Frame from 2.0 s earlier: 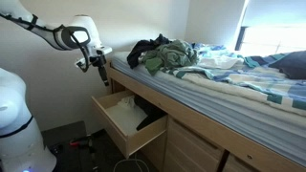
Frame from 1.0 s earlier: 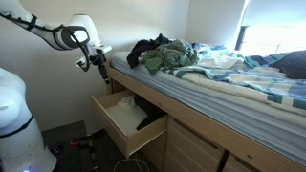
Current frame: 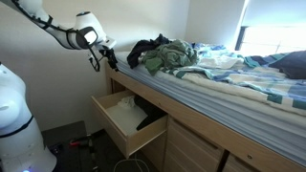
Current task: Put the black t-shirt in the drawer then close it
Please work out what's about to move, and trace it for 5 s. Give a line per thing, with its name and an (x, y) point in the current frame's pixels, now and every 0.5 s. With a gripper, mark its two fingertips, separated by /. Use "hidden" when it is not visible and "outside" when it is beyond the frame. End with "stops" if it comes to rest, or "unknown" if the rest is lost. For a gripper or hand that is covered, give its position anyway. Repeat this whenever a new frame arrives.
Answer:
gripper: (118, 70)/(117, 63) (120, 59)/(115, 53) (122, 53)/(116, 48) (126, 49)/(120, 44) (137, 41)/(131, 36) (138, 41)/(132, 35) (139, 47)/(134, 41) (136, 50)/(134, 47) (136, 50)/(136, 50) (138, 40)/(137, 40) (134, 35)/(134, 35)

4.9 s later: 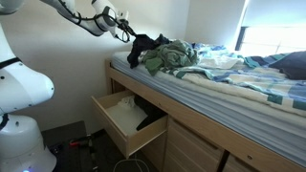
black t-shirt: (143, 46) (141, 46) (136, 48) (131, 50) (128, 51) (128, 51) (124, 52) (114, 56) (98, 74) (95, 87) (100, 85)
small white garment: (142, 57) (142, 56) (141, 56) (140, 57) (139, 57) (139, 57) (138, 57) (135, 62) (124, 92) (119, 111) (120, 114)
gripper: (136, 36)/(136, 36) (130, 34)/(130, 34) (123, 37)/(123, 37) (116, 37)/(116, 37) (113, 36)/(113, 36) (113, 36)/(113, 36) (107, 36)/(107, 36) (94, 34)/(94, 34) (92, 36)/(92, 36) (96, 46)/(96, 46) (98, 43)/(98, 43)

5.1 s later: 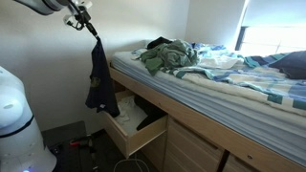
black t-shirt: (101, 84) (114, 77) (113, 86) (114, 93) (114, 100) (113, 109) stops
gripper: (99, 39)/(99, 39) (105, 29)/(105, 29) (108, 41)/(108, 41) (106, 53)/(106, 53) (103, 61)/(102, 60) (105, 63)/(102, 59) (102, 61)/(99, 56) (98, 73)/(95, 68) (95, 87)/(92, 81) (92, 96)/(89, 89) (91, 97)/(89, 90)

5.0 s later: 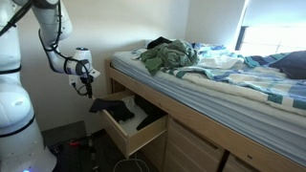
gripper: (91, 97)/(89, 90) (84, 106)/(82, 99) (86, 109)/(83, 102) (93, 111)/(90, 106) (95, 110)/(93, 108) (96, 106)/(96, 106) (100, 90)/(100, 90) (107, 84)/(106, 84) (106, 98)/(105, 98) (106, 101)/(105, 100) (107, 95)/(106, 91)

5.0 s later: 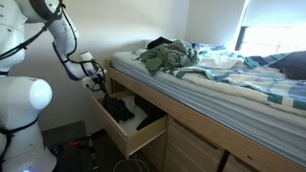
black t-shirt: (117, 108) (117, 108) (117, 108) (117, 108) (117, 108) (117, 108) (117, 108) (118, 108) (118, 108) (121, 107) (125, 105)
wooden drawer: (129, 121) (129, 121) (129, 121) (129, 121) (129, 121) (129, 121) (129, 121) (129, 121) (130, 121) (132, 120) (136, 118)
gripper: (107, 95)/(106, 91) (104, 95)/(102, 90) (88, 99)/(85, 95) (86, 103)/(86, 102) (91, 108)/(91, 108) (96, 110)/(96, 110) (98, 111)/(98, 111) (101, 110)/(101, 110) (101, 110)/(101, 110) (102, 111)/(102, 111) (110, 108)/(110, 108)

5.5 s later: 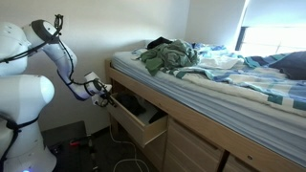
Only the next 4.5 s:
black t-shirt: (130, 103) (133, 102) (134, 102) (135, 102) (135, 102) (137, 101) stops
wooden drawer: (139, 116) (141, 115) (142, 114) (143, 114) (143, 114) (144, 113) stops
gripper: (116, 106)/(116, 106) (118, 106)/(118, 106) (119, 107)/(119, 107) (120, 106)/(120, 106) (120, 106)/(120, 106) (121, 105)/(121, 105) (123, 102)/(123, 102) (124, 102)/(124, 102) (115, 102)/(115, 102) (102, 99)/(102, 99)

